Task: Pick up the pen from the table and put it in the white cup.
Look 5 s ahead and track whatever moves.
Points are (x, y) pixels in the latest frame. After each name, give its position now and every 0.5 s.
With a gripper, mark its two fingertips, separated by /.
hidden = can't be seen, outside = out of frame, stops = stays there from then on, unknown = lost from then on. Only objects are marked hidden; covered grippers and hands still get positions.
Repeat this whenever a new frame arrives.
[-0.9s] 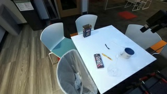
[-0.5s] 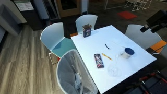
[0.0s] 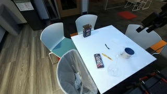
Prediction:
yellow pen: (107, 57) (107, 57) (107, 57) (107, 57) (107, 57) (107, 57) (107, 57) (107, 57) (109, 54) (124, 50) (135, 43)
gripper: (146, 31)/(137, 31) (131, 38)/(122, 37) (128, 41)/(119, 39) (124, 43)/(117, 45) (114, 49)/(108, 52) (110, 52)/(104, 55) (108, 53)/(103, 56) (105, 54)/(104, 55) (108, 51)/(107, 52) (124, 47)/(122, 47) (137, 39)/(135, 39)

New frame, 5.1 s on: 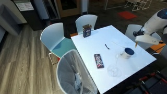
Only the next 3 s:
gripper: (138, 38)/(136, 38) (139, 38)/(137, 37) (140, 40)/(138, 40) (140, 42)/(138, 41) (135, 43)/(134, 42) (132, 45)/(130, 45) (131, 47)/(126, 46)

